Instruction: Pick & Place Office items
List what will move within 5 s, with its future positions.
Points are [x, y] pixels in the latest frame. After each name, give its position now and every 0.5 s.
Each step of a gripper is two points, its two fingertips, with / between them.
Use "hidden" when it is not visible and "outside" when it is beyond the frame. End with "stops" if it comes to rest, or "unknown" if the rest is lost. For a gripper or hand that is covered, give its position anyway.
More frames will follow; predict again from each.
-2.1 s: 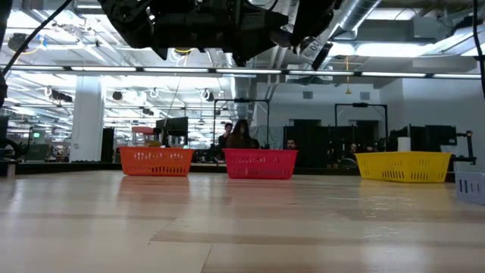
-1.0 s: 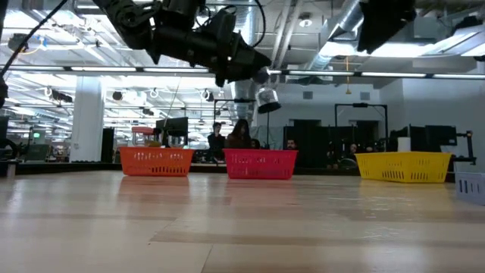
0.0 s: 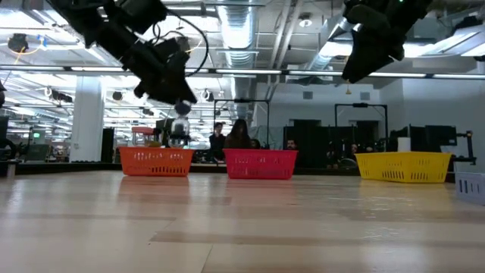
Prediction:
clear bottle with white label: [180, 127] [174, 137] [168, 147] stops
robot's left gripper: [187, 104]/[196, 100] [172, 119]/[182, 118] [165, 127]/[179, 125] [184, 86]/[194, 78] [190, 72]/[196, 62] [190, 71]/[196, 61] [192, 62]/[199, 51] [193, 60]/[199, 50] stops
robot's right gripper: [343, 79]/[350, 82] [340, 78]/[346, 82] [323, 86]/[329, 88] [325, 80]/[330, 83] [444, 94]/[429, 104] [461, 104]/[459, 109] outside/[469, 120] outside/[470, 122] outside outside outside

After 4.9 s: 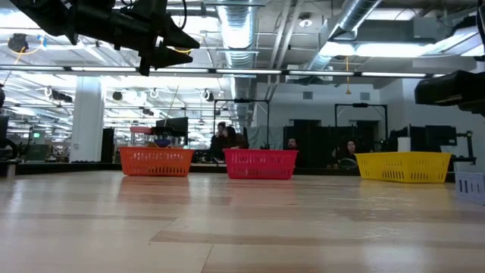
small teal and white item: hidden hidden [383, 92] [268, 104] [266, 146] [265, 171] stops
small grey slotted tray: [477, 188] [477, 188] [477, 188] [477, 188] [477, 188] [477, 188] [477, 188] [477, 188] [477, 188] [477, 188] [464, 184]
robot's left gripper: [193, 59]/[199, 47] [193, 59]/[199, 47] [193, 56]/[199, 44] [194, 54]/[200, 41] [194, 53]/[200, 40] [194, 51]/[200, 38] [194, 51]/[200, 38] [194, 50]/[200, 37] [194, 47]/[200, 33] stops
robot's right gripper: outside outside [389, 94]/[371, 95] [267, 100]/[265, 100] [268, 142]/[266, 141] [315, 114]/[306, 118] [404, 66]/[381, 78] outside/[477, 85] outside/[473, 135] outside outside

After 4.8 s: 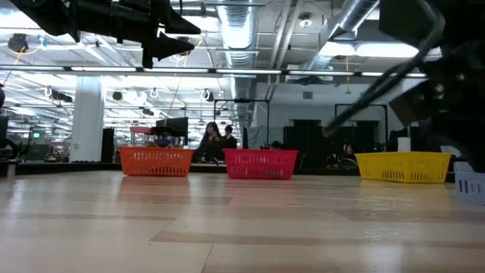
small grey slotted tray: [477, 188] [443, 178] [409, 168] [320, 130] [264, 122] [255, 145] [251, 153] stops
robot's left gripper: [194, 46]/[200, 32] [194, 45]/[200, 32] [194, 45]/[200, 31] [195, 44]/[200, 30] [195, 44]/[200, 30] [195, 43]/[200, 30] [195, 43]/[200, 29] [195, 40]/[200, 30] [179, 16]/[179, 16] outside [133, 13]/[132, 12]
robot's right gripper: outside outside [470, 182]/[432, 182] [332, 128]/[318, 130] [264, 118]/[262, 118] [254, 150]/[254, 149] [255, 149]/[252, 146] [287, 101]/[281, 104] [327, 31]/[316, 45] [357, 32]/[351, 43] [389, 30]/[384, 42]

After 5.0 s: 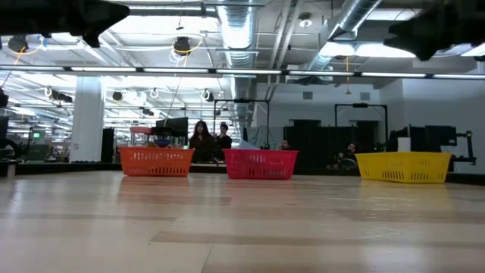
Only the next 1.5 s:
robot's left gripper: [133, 13]/[132, 12] [127, 23]/[127, 23] [127, 22]/[127, 22] [137, 44]/[137, 44]
robot's right gripper: [389, 30]/[384, 42] [374, 54]/[373, 64] [370, 71]/[368, 80] [370, 75]/[368, 83]

